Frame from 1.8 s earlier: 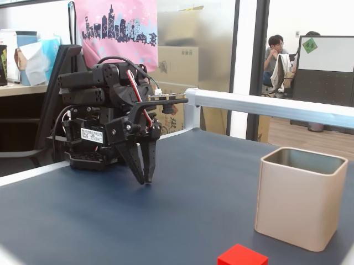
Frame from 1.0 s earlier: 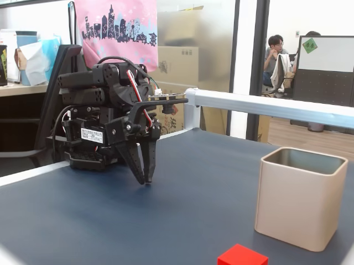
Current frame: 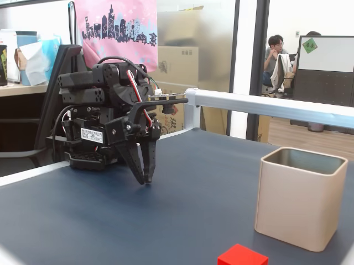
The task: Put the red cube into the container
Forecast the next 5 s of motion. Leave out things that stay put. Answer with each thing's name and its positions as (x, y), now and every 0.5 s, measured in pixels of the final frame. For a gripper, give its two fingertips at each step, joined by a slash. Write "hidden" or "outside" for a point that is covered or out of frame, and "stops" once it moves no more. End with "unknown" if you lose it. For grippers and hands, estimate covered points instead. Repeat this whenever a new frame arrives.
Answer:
red cube: (242, 263) (242, 263) (242, 263) (242, 263) (242, 263) (242, 263) (242, 263) (242, 263) (242, 263) (245, 254) (256, 211)
gripper: (141, 181)/(141, 181) (141, 181)/(141, 181) (148, 181)/(149, 181) (158, 175)/(159, 175) (161, 161)/(162, 161) (158, 186)/(184, 185) (173, 221)/(222, 217) outside/(249, 257) outside outside outside

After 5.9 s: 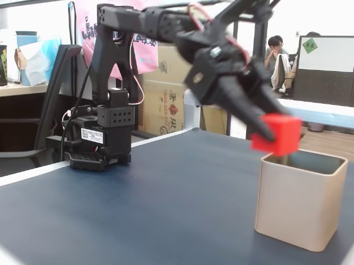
red cube: (277, 134) (305, 126) (303, 131) hidden hidden hidden hidden hidden hidden hidden hidden
gripper: (287, 145)/(299, 141) (319, 131)/(324, 127) (317, 135)/(322, 131) (320, 135)/(325, 131) (321, 133)/(336, 124) (322, 134)/(337, 125) (269, 116)/(269, 116) (201, 154)/(201, 154) (169, 176)/(169, 176) (145, 179)/(145, 179) (145, 179)/(145, 179)

